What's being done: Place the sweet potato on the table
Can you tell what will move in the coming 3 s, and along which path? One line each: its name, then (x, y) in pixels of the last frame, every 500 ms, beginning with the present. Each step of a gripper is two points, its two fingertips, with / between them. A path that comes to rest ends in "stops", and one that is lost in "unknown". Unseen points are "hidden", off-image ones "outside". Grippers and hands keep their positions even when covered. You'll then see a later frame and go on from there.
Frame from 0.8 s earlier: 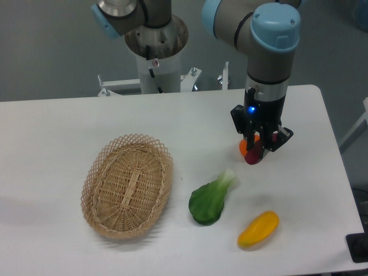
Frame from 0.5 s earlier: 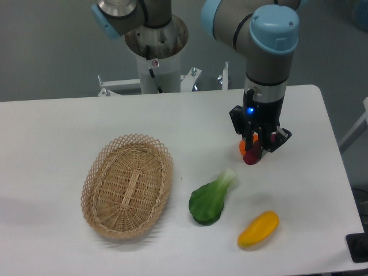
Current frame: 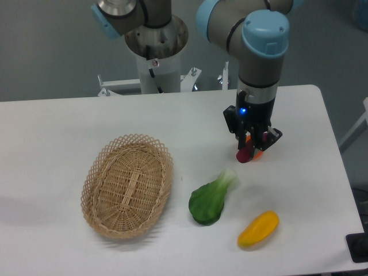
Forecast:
purple sweet potato: (254, 147) (237, 146) (221, 146) (208, 149) stops
gripper: (252, 153)/(243, 148) (238, 152)/(231, 147) (214, 153)/(208, 147) (200, 154)/(196, 148) (207, 160)/(193, 143) (221, 167)/(201, 147) (278, 168)/(248, 154)

